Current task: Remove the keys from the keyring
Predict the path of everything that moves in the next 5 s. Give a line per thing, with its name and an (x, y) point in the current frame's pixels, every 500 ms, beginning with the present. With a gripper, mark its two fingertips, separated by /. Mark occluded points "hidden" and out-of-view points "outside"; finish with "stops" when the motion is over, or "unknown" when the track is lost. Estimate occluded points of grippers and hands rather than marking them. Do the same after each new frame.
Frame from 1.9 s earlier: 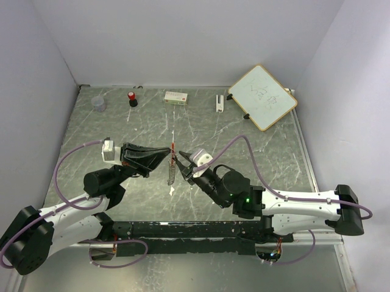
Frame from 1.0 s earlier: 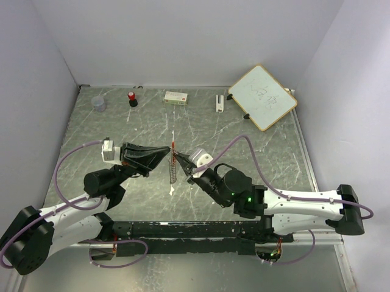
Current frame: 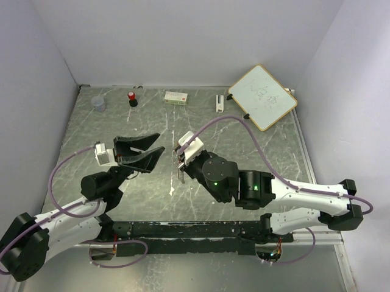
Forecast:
metal keyring holder with red handle: (180, 165) (173, 169) (173, 167) (174, 170) (175, 165) (175, 164) (173, 168) (175, 166) (175, 167) (175, 165) (175, 162)
robot's left gripper: (158, 134)/(163, 146) (168, 135)/(172, 145) (171, 138)/(175, 146) (172, 139)/(176, 149) (172, 141)/(176, 152) (175, 142)/(178, 153) (179, 146)/(181, 154) (182, 151)/(182, 151) (178, 146)/(178, 146) (175, 143)/(175, 143) (175, 144)/(175, 144)

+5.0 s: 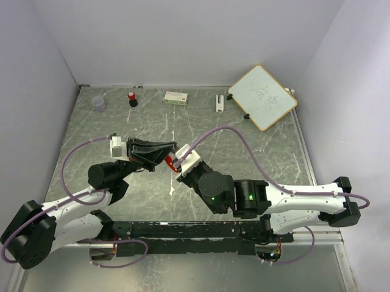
metal keyring holder with red handle: (175, 162) (174, 167) (182, 168) (182, 167) (176, 168) (179, 167) (176, 170) (175, 167) (180, 171) (181, 169) (178, 172)
robot's left gripper: (175, 143)/(175, 143) (176, 144)/(176, 149) (157, 137)/(161, 145) (174, 138)/(178, 146) (180, 143)/(183, 153) (181, 146)/(183, 157) (179, 150)/(181, 160) (177, 149)/(179, 159) (178, 148)/(180, 158) (180, 149)/(182, 159) (183, 153)/(183, 161)
robot's right gripper: (180, 156)/(181, 155) (186, 156)/(186, 155) (189, 156)/(190, 155) (188, 155)/(189, 154) (187, 154)/(188, 154) (187, 154)/(188, 153) (185, 154)/(186, 154) stops

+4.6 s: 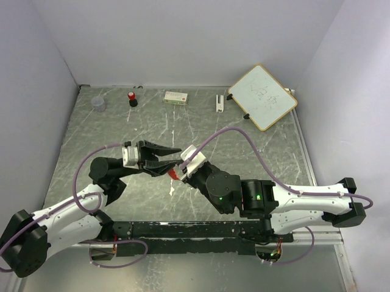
metal keyring holder with red handle: (179, 172) (178, 173) (177, 174) (175, 170) (172, 164) (175, 166) (181, 175) (182, 170) (183, 167) (179, 172) (180, 170)
robot's left gripper: (181, 150)/(182, 160) (183, 156)/(183, 161) (181, 157)/(181, 157) (179, 150)/(179, 150) (177, 146)/(177, 146) (176, 148)/(176, 148) (167, 145)/(169, 149) (166, 140)/(169, 145) (178, 143)/(181, 149) (183, 148)/(184, 155) (183, 149)/(184, 156)

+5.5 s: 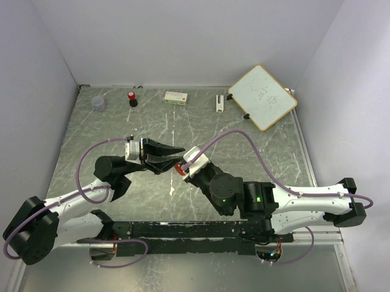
metal keyring holder with red handle: (183, 169) (179, 169) (179, 171) (181, 173) (180, 169) (178, 166) (177, 166) (175, 166) (172, 166) (170, 168) (173, 168)
robot's left gripper: (184, 150)/(185, 157) (185, 151)/(186, 158) (186, 155)/(186, 159) (185, 156)/(185, 156) (181, 149)/(181, 149) (180, 147)/(180, 147) (178, 148)/(178, 148) (175, 149)/(175, 149) (173, 150)/(173, 150) (171, 148)/(171, 148) (169, 148)/(169, 148)
robot's right gripper: (187, 154)/(188, 153) (186, 154)/(187, 153) (184, 155)/(185, 154) (185, 154)/(186, 153) (185, 155)/(186, 155) (185, 156)/(186, 155) (187, 156)/(188, 155) (184, 158)/(185, 157) (182, 157)/(183, 157) (178, 159)/(179, 158) (177, 158)/(178, 157)

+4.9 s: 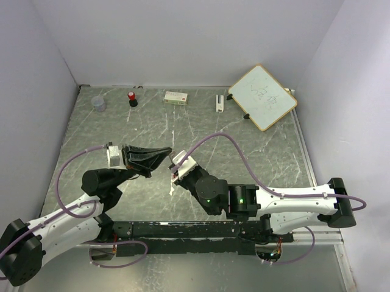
robot's left gripper: (170, 148)/(170, 148) (166, 151)/(166, 151) (166, 149)/(166, 150) (177, 148)/(178, 153) (182, 147)/(183, 152) (180, 149)/(181, 153) (180, 150)/(181, 156) (183, 153)/(184, 160) (185, 157)/(185, 158) (182, 153)/(182, 153) (179, 146)/(179, 146)
robot's right gripper: (177, 159)/(178, 158) (182, 156)/(183, 155) (185, 154)/(186, 154) stops

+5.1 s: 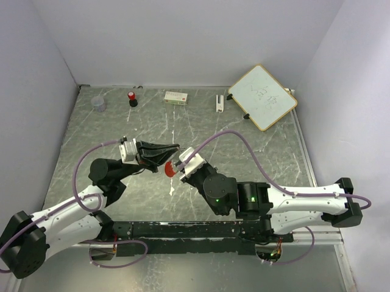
metal keyring holder with red handle: (174, 165) (176, 165) (173, 162) (172, 159) (175, 154) (177, 154) (174, 165) (168, 166) (168, 162) stops
robot's left gripper: (178, 145)/(178, 145) (178, 145)/(178, 145) (177, 144)/(177, 144) (171, 141)/(171, 141) (165, 138)/(165, 138) (171, 142)/(171, 142) (173, 148)/(173, 148) (171, 142)/(171, 142) (164, 141)/(177, 143) (162, 136)/(175, 139) (148, 136)/(164, 141)
robot's right gripper: (186, 155)/(187, 154) (187, 153)/(188, 152) (177, 153)/(178, 152) (178, 156)/(178, 155) (195, 145)/(196, 144) (213, 123)/(214, 123) (210, 145)/(210, 145) (206, 157)/(206, 156) (200, 159)/(206, 157) (197, 146)/(214, 141) (228, 127)/(252, 130)

